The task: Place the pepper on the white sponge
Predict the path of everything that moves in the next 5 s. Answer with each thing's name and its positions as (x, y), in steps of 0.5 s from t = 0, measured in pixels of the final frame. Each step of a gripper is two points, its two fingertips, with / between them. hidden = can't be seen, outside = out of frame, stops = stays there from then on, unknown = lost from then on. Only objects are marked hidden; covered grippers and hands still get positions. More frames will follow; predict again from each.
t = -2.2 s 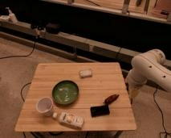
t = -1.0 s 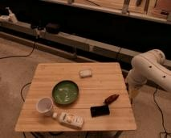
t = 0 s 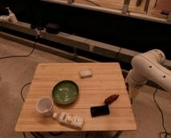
dark red pepper: (111, 99) (111, 99) (111, 99) (111, 99) (111, 99) (111, 99) (111, 99) (111, 99) (111, 99) (111, 96) (110, 86)
robot's right gripper: (131, 98)/(127, 82) (128, 97)/(121, 82) (127, 99)/(116, 85) (124, 101)/(113, 86) (125, 106)/(115, 92) (124, 104)/(114, 91) (121, 102)/(112, 91) (118, 102)/(110, 91) (117, 102)/(110, 94) (115, 99)/(110, 94) (116, 87)/(114, 83)

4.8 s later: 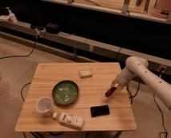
dark red pepper: (111, 92) (109, 78) (105, 70) (95, 70) (86, 70) (89, 70) (89, 69) (88, 69) (87, 70) (86, 70) (85, 70)
robot's right gripper: (115, 94)/(111, 89) (116, 78)/(115, 75) (110, 67)/(110, 64) (98, 62)/(97, 60) (91, 70)/(90, 67) (95, 70)/(94, 68) (94, 69)/(94, 67) (93, 69)/(93, 67) (92, 70)/(92, 67) (92, 70)/(91, 68) (90, 70)/(89, 68)

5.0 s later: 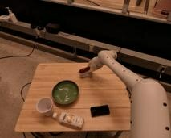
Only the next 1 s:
robot's right gripper: (90, 70)/(89, 68) (90, 71)/(89, 67) (91, 76)/(87, 64)

